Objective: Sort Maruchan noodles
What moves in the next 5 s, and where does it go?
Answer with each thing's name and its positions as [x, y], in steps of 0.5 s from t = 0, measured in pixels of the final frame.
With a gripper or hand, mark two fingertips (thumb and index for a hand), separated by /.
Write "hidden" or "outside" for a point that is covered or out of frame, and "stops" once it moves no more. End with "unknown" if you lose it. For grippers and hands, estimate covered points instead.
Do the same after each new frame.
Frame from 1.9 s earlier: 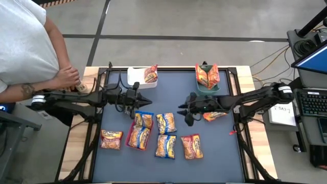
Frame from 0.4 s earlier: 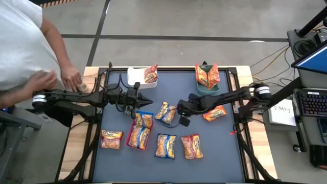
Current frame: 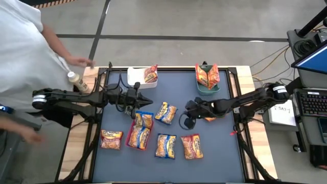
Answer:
blue Maruchan noodle packet: [166, 113] [166, 113] [173, 114] stops
hand on the left: [40, 134]/[45, 140] [69, 151]/[67, 165] stops
hand on the right: [83, 66]/[93, 65] [90, 72]/[100, 67] stops
robot's left gripper: [153, 102]/[153, 102] [153, 100]/[153, 100] [159, 102]/[159, 102] [166, 107]/[166, 107] [168, 111]/[168, 111] [169, 113]/[169, 113] [168, 115]/[168, 115] stops
robot's right gripper: [184, 113]/[184, 113] [169, 110]/[169, 110] [176, 113]/[176, 113] [188, 113]/[188, 112] [186, 113]/[186, 113] [185, 114]/[189, 111] [179, 112]/[185, 109] [174, 113]/[180, 110] [173, 113]/[178, 110] stops

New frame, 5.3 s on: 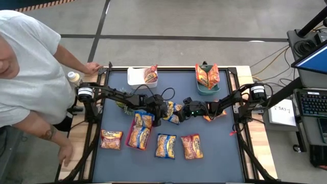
blue Maruchan noodle packet: [173, 112] [173, 112] [173, 112] [173, 113] [172, 114] [171, 116] stops
robot's left gripper: [167, 116]/[167, 116] [167, 116]/[167, 116] [169, 114]/[169, 115] [170, 109]/[170, 111] [163, 109]/[162, 111] [163, 113]/[162, 115] [168, 111]/[168, 115] [170, 110]/[169, 118] [171, 108]/[170, 117] [171, 113]/[170, 119] [171, 115]/[171, 118]

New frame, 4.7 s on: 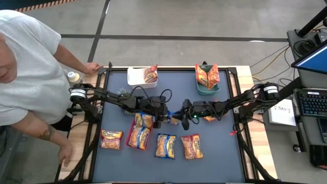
blue Maruchan noodle packet: [170, 118] [171, 118] [163, 124] [154, 124] [144, 124] [144, 125] [145, 125] [143, 125] stops
robot's left gripper: [171, 114]/[171, 118] [172, 114]/[171, 117] [163, 119]/[162, 122] [145, 117]/[144, 121] [144, 118]/[143, 121] [144, 118]/[143, 122] [145, 119]/[145, 122] [143, 119]/[143, 122] [142, 116]/[141, 123] [138, 114]/[137, 123] [138, 115]/[137, 119]
robot's right gripper: [172, 116]/[172, 115] [177, 113]/[178, 109] [188, 99]/[189, 95] [184, 102]/[185, 97] stops

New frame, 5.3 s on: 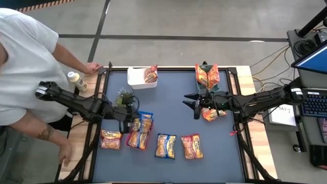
orange Maruchan noodle packet: [215, 113] [215, 113] [215, 113] [215, 113] [215, 113] [209, 113] [195, 114] [181, 115] [173, 116] stops
robot's left gripper: [142, 116]/[142, 116] [141, 116]/[141, 116] [143, 116]/[143, 116] [147, 113]/[147, 113] [149, 111]/[149, 111] [149, 111]/[149, 111] [153, 111]/[153, 111] [165, 112]/[165, 112] [168, 111]/[168, 111] [169, 113]/[169, 113] [168, 114]/[168, 114]
robot's right gripper: [182, 101]/[184, 97] [181, 102]/[183, 97] [180, 101]/[181, 96] [181, 104]/[183, 100] [205, 115]/[207, 114] [211, 111]/[211, 111] [188, 107]/[188, 107] [191, 110]/[191, 110] [188, 111]/[188, 111] [186, 113]/[189, 111] [182, 114]/[187, 111]

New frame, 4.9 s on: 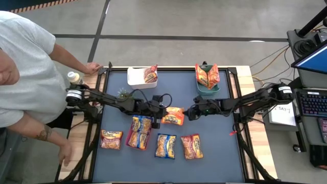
orange Maruchan noodle packet: [173, 116] [173, 116] [172, 116] [172, 116] [171, 116] [171, 117] [171, 118] [174, 115] [183, 103] [190, 94] [198, 84]
small bottle with white cap: [78, 82] [78, 82] [78, 82] [78, 81] [78, 80] [79, 79] [93, 64] [138, 2] hidden hidden hidden
hand on the left: [71, 153]/[67, 166] [71, 153]/[67, 166] [71, 153]/[67, 166] [73, 127]/[70, 138] [77, 96]/[74, 103] [81, 70]/[78, 76] [91, 58]/[90, 62] [122, 1]/[121, 3] outside outside outside
hand on the right: [91, 73]/[100, 67] [91, 73]/[100, 67] [91, 73]/[100, 67] [85, 59]/[91, 56] [78, 42]/[80, 43] [79, 27]/[77, 31] [106, 21]/[102, 26] outside outside outside outside
robot's left gripper: [168, 114]/[168, 114] [168, 114]/[168, 114] [168, 114]/[168, 114] [169, 114]/[169, 114] [169, 114]/[169, 114] [169, 114]/[169, 114] [169, 114]/[169, 114] [169, 114]/[169, 114] [170, 110]/[170, 110] [163, 103]/[163, 103] [155, 98]/[155, 98]
robot's right gripper: [183, 113]/[187, 110] [178, 115]/[183, 112] [174, 116]/[179, 113] [174, 115]/[178, 113] [175, 114]/[178, 112] [175, 114]/[177, 113] [176, 113]/[177, 113] [177, 110]/[177, 110] [187, 100]/[187, 100] [197, 81]/[197, 81] [213, 58]/[213, 58]

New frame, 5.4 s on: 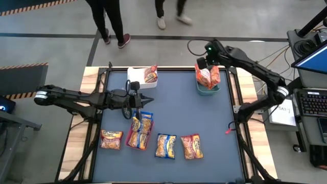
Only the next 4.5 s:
dark red Maruchan noodle packet: [192, 147] [192, 147] [192, 147] [192, 147] [192, 147] [192, 147] [192, 147] [188, 142] [187, 139] [187, 139]
robot's right gripper: [208, 59]/[208, 59] [202, 63]/[202, 63] [200, 71]/[200, 71] [200, 71]/[200, 71] [190, 110]/[190, 110] [195, 144]/[195, 144] [190, 144]/[190, 144] [183, 131]/[183, 131] [184, 128]/[184, 128] [193, 146]/[193, 146]

